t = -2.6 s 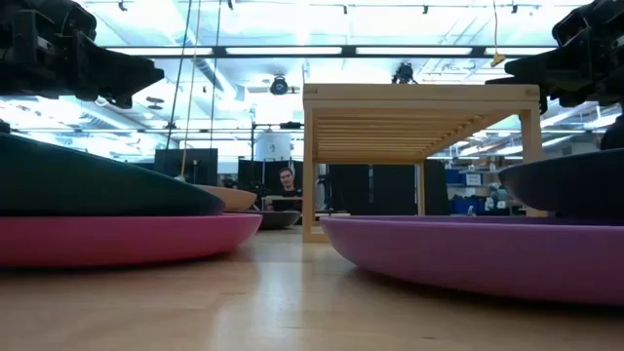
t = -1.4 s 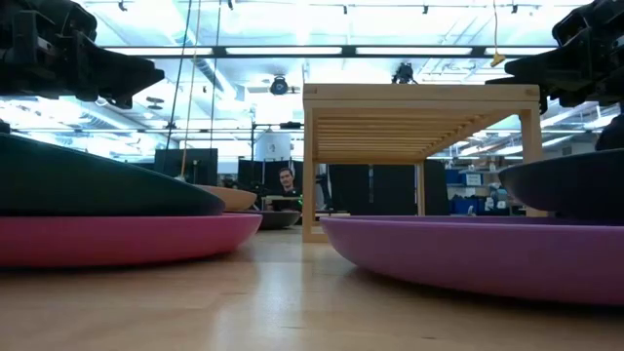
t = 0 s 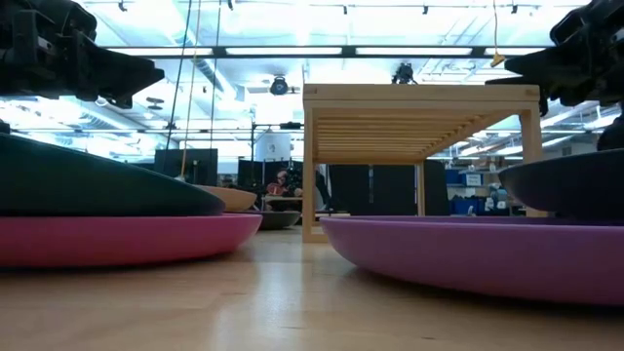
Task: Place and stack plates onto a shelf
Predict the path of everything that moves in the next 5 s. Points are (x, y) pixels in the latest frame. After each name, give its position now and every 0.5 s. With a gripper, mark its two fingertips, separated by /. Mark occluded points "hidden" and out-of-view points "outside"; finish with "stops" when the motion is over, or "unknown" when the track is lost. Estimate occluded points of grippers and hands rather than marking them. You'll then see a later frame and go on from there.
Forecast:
dark navy plate: (605, 185) (605, 185) (605, 185) (605, 185) (605, 185) (605, 185) (605, 185) (605, 185) (610, 181) (616, 175) (621, 173)
robot's right gripper: (502, 66)/(485, 86) outside/(493, 29) outside/(506, 16) outside/(576, 9) outside outside outside outside outside outside outside

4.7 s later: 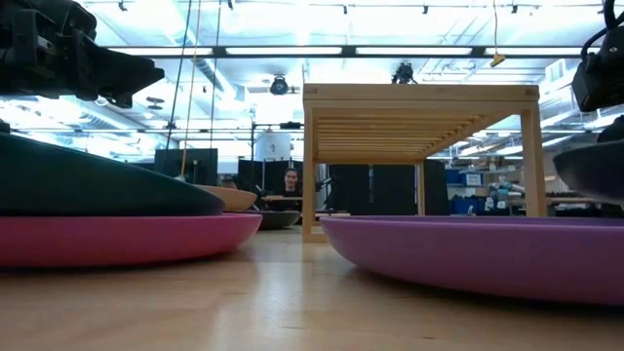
dark navy plate: (619, 173) (622, 174) (606, 47) hidden hidden (349, 15) hidden hidden hidden hidden hidden
robot's right gripper: outside outside outside outside outside (393, 7)/(393, 8) (380, 83)/(380, 83) (398, 123)/(398, 123) (403, 128)/(403, 129) (405, 133)/(406, 134) (404, 133)/(407, 135)

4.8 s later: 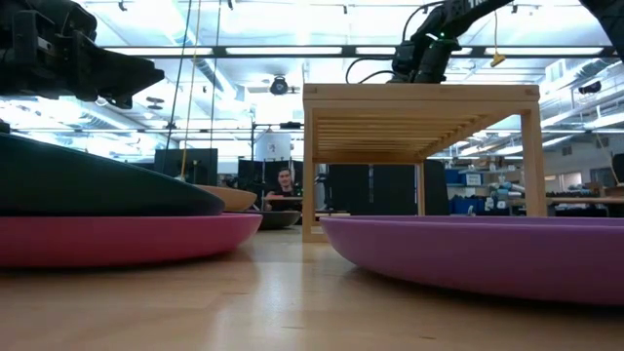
robot's left gripper: (163, 75)/(154, 68) (163, 75)/(154, 68) (163, 75)/(154, 68) (163, 74)/(154, 67) (163, 65)/(154, 58) (165, 66)/(157, 58) (188, 70)/(181, 63) (191, 133)/(184, 130) (171, 173)/(164, 174) (163, 198)/(155, 201) (161, 200)/(158, 202)
robot's right gripper: (405, 134)/(407, 135) (401, 132)/(407, 135) (398, 129)/(408, 134) (411, 75)/(419, 82) (444, 18)/(448, 32) outside/(428, 16) outside/(430, 13) outside/(436, 4) stops

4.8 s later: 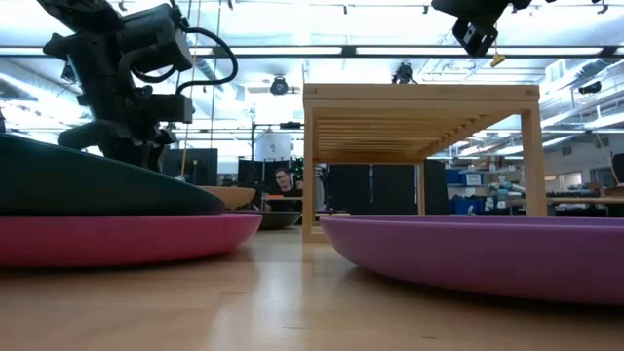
peach plate: (195, 197) (190, 197) (188, 189) (207, 137) (276, 52) (331, 17) (365, 54) (382, 65) (389, 66) (393, 70) (396, 78)
dark grey plate: (256, 219) (253, 207) (251, 204) (257, 220) stops
robot's left gripper: (161, 200)/(156, 203) (162, 199)/(161, 200) (167, 185)/(166, 185) (199, 111)/(198, 111) outside outside/(318, 0) (344, 65)/(344, 66) (353, 66)/(352, 67) (360, 77)/(360, 78) stops
robot's right gripper: outside/(436, 3) outside/(436, 4) outside/(435, 0) outside outside outside stops

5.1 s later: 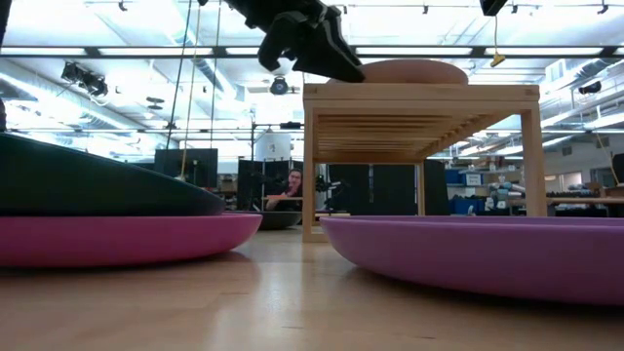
robot's left gripper: (363, 73)/(360, 78) (366, 67)/(362, 72) (364, 43)/(361, 48) outside outside (224, 73)/(229, 72) (222, 135)/(230, 134) (219, 190)/(226, 190) (216, 209)/(223, 209) (215, 213)/(222, 213) (218, 213)/(220, 213)

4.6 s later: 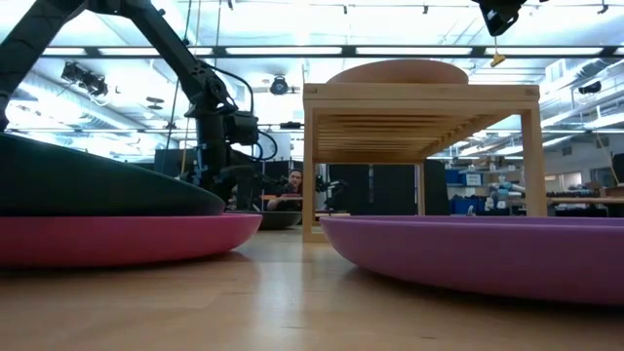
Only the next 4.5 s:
dark grey plate: (257, 220) (256, 215) (254, 209) (253, 204) (272, 154) (292, 104) (314, 65) (345, 73) (363, 78) hidden
robot's left gripper: (216, 213)/(222, 213) (219, 213)/(220, 213) (218, 211)/(219, 211) (222, 184)/(222, 184) (215, 140)/(215, 140) (245, 94)/(245, 94) (289, 73)/(289, 73) (316, 64)/(316, 64) (332, 110)/(332, 110) (332, 117)/(332, 116)

